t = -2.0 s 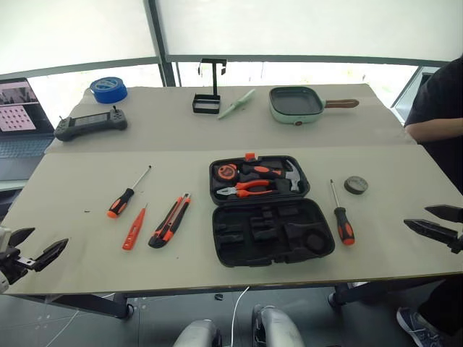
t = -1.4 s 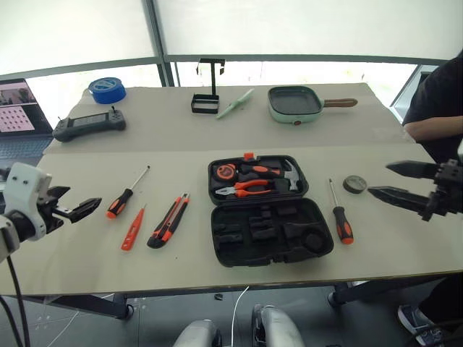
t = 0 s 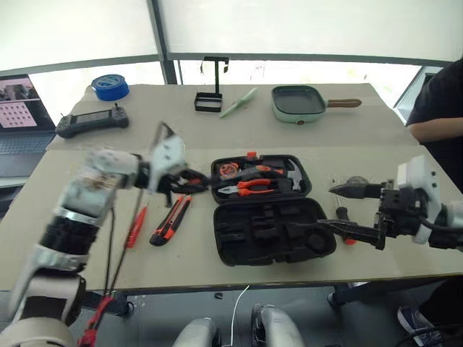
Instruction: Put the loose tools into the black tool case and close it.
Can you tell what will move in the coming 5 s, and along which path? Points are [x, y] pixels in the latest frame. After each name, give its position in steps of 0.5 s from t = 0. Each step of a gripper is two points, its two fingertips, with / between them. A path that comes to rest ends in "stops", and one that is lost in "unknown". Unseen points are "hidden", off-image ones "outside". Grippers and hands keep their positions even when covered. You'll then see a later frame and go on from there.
black and orange flathead screwdriver: [216, 180] [253, 211] [258, 210] [259, 212] [261, 212] [257, 212] [253, 212] stops
black and orange Phillips screwdriver: [344, 217] [345, 217] [346, 218] [348, 218] [349, 219] [346, 218] [343, 217] [348, 209] [357, 197] [331, 196] [293, 212]
left gripper: [205, 177]/[208, 187] [240, 208]/[240, 215] [252, 207]/[250, 215] [258, 209]/[255, 215] [253, 205]/[250, 213] [239, 187]/[239, 207] [225, 170]/[227, 201] [222, 168]/[225, 202] [220, 169]/[222, 203] [220, 178]/[222, 213] [222, 186]/[224, 222]
right gripper: [328, 190]/[315, 222] [353, 206]/[336, 234] [351, 203]/[334, 231] [347, 198]/[330, 226] [347, 199]/[329, 225] [360, 213]/[337, 230] [373, 228]/[346, 234] [370, 221]/[348, 224] [370, 210]/[355, 212] [345, 198]/[336, 207] [305, 203]/[306, 219]

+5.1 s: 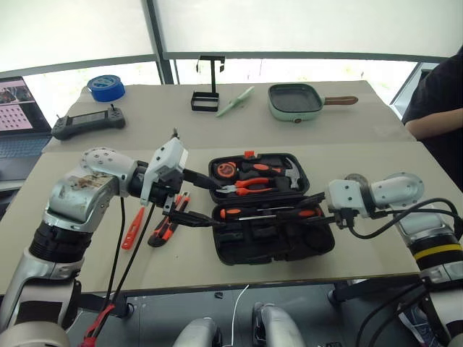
orange voltage tester pen: [133, 228] [131, 229] [131, 230] [130, 231] [130, 230] [138, 224] [127, 232] [125, 232] [162, 231] [210, 229] [249, 226]
left gripper: [222, 187]/[225, 224] [222, 187]/[224, 223] [221, 186]/[222, 222] [220, 185]/[221, 220] [147, 200]/[163, 222] [98, 223]/[121, 232] [138, 214]/[142, 218] [131, 223]/[135, 226] [169, 225]/[165, 235] [214, 224]/[211, 232] [251, 222]/[248, 229]
right gripper: [297, 204]/[300, 222] [290, 198]/[292, 225] [273, 211]/[273, 216] [269, 213]/[270, 218] [264, 181]/[263, 205] [262, 184]/[260, 223] [258, 190]/[254, 233] [260, 189]/[255, 231] [267, 198]/[261, 238] [274, 209]/[269, 248] [281, 217]/[275, 254]

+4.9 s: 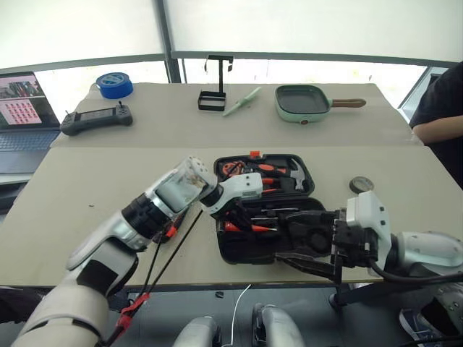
left gripper: [250, 223]/[247, 231] [255, 220]/[251, 226] [253, 226]/[250, 232] [251, 228]/[248, 233] [249, 213]/[246, 218] [245, 225]/[242, 230] [251, 221]/[248, 226] [251, 229]/[249, 234] [250, 224]/[248, 229] [251, 223]/[249, 227] [230, 215]/[232, 223]
right gripper: [281, 218]/[275, 255] [282, 215]/[275, 251] [282, 212]/[274, 247] [282, 211]/[274, 247] [284, 209]/[275, 244] [285, 210]/[276, 244] [285, 210]/[276, 244] [286, 209]/[277, 243] [286, 211]/[277, 244] [286, 210]/[276, 244] [283, 206]/[274, 240]

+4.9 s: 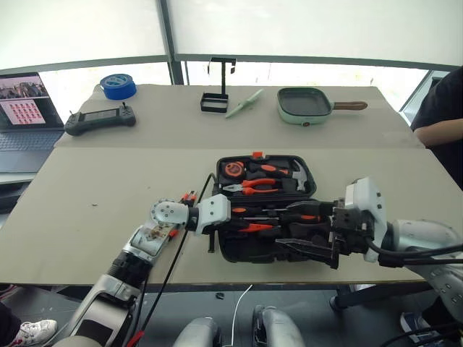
orange and black utility knife: [175, 218] [166, 222] [172, 219] [170, 220] [187, 224] [236, 239] [265, 248] stops
left gripper: [250, 223]/[247, 227] [152, 183]/[169, 207] [143, 203]/[165, 223] [157, 212]/[175, 227] [180, 220]/[190, 232] [226, 232]/[229, 248] [254, 239]/[254, 256] [257, 235]/[255, 247] [260, 231]/[256, 237] [257, 247]/[253, 252] [268, 220]/[264, 225]
right gripper: [285, 207]/[275, 241] [274, 203]/[268, 237] [267, 207]/[265, 244] [267, 211]/[263, 248] [273, 215]/[268, 252] [285, 223]/[278, 261] [293, 228]/[285, 265] [298, 228]/[289, 265] [302, 228]/[294, 265] [302, 228]/[294, 264] [312, 230]/[300, 260]

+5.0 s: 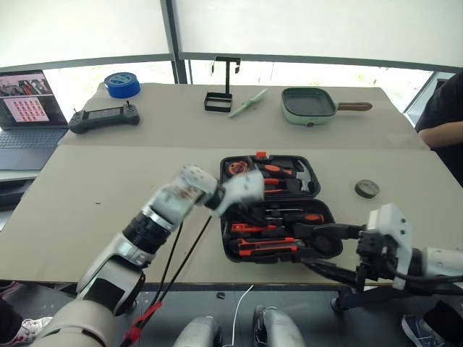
black and orange flathead screwdriver: [260, 211] [252, 210] [252, 210] [250, 210] [249, 210] [252, 210] stops
black and orange Phillips screwdriver: [292, 218] [284, 216] [284, 216] [281, 215] [280, 215] [283, 215] stops
orange voltage tester pen: [255, 228] [246, 228] [246, 228] [243, 228] [242, 228] [245, 227] stops
orange and black utility knife: [265, 247] [259, 246] [259, 246] [256, 246] [255, 246] [258, 246] stops
black electrical tape roll: [367, 189] [355, 184] [356, 184] [354, 181] [360, 181] [334, 210] [320, 232] [318, 236] stops
black tool case: [278, 210] [268, 209] [268, 209] [265, 208] [265, 208] [268, 208] stops
left gripper: [268, 220]/[264, 225] [207, 179]/[208, 211] [205, 182]/[205, 218] [208, 177]/[211, 215] [213, 175]/[216, 212] [216, 194]/[216, 232] [222, 197]/[219, 236] [222, 197]/[219, 235] [220, 196]/[218, 233] [197, 208]/[197, 218] [208, 220]/[208, 223]
right gripper: [312, 230]/[300, 260] [407, 215]/[383, 233] [360, 174]/[339, 193] [347, 180]/[342, 194] [353, 180]/[349, 187] [330, 213]/[328, 221] [318, 236]/[311, 247] [314, 236]/[314, 267] [316, 227]/[317, 262] [335, 212]/[335, 221] [329, 214]/[329, 218]

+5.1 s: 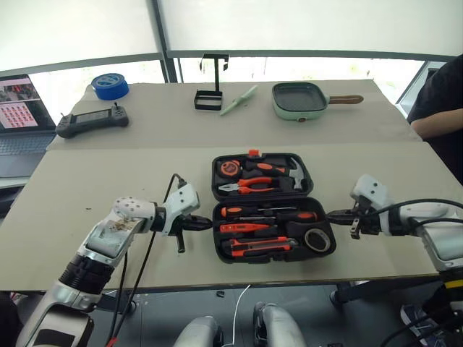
black and orange flathead screwdriver: [253, 210] [252, 223] [252, 229] [251, 230] [250, 226] [249, 209] [248, 192] hidden hidden hidden hidden
black and orange Phillips screwdriver: [285, 217] [286, 232] [286, 238] [286, 238] [284, 234] [281, 217] [278, 199] hidden hidden hidden hidden
orange voltage tester pen: [246, 228] [244, 241] [243, 248] [243, 249] [242, 244] [241, 225] [240, 207] hidden hidden hidden hidden
orange and black utility knife: [260, 247] [257, 263] [257, 270] [257, 272] [255, 266] [253, 244] [252, 223] [245, 228] hidden hidden hidden
black electrical tape roll: [317, 240] [318, 259] [319, 266] [319, 266] [317, 260] [311, 240] [306, 219] [295, 231] hidden hidden hidden
black tool case: [271, 209] [270, 222] [270, 228] [270, 229] [268, 224] [268, 203] [267, 181] [259, 209] [265, 213] [262, 210] [277, 207]
left gripper: [212, 222]/[212, 226] [204, 233]/[203, 237] [193, 221]/[196, 225] [204, 188]/[218, 193] [214, 190]/[216, 195] [212, 176]/[213, 181] [209, 161]/[209, 167] [181, 177]/[192, 188] [171, 163]/[181, 176] [213, 181]/[212, 187] [218, 179]/[219, 183]
right gripper: [326, 215]/[326, 219] [335, 238]/[335, 243] [341, 232]/[337, 237] [324, 188]/[309, 198] [306, 186]/[304, 190] [312, 173]/[310, 177] [318, 159]/[317, 164] [332, 204]/[320, 214] [310, 267]/[308, 279] [294, 244]/[294, 248] [323, 227]/[323, 230]

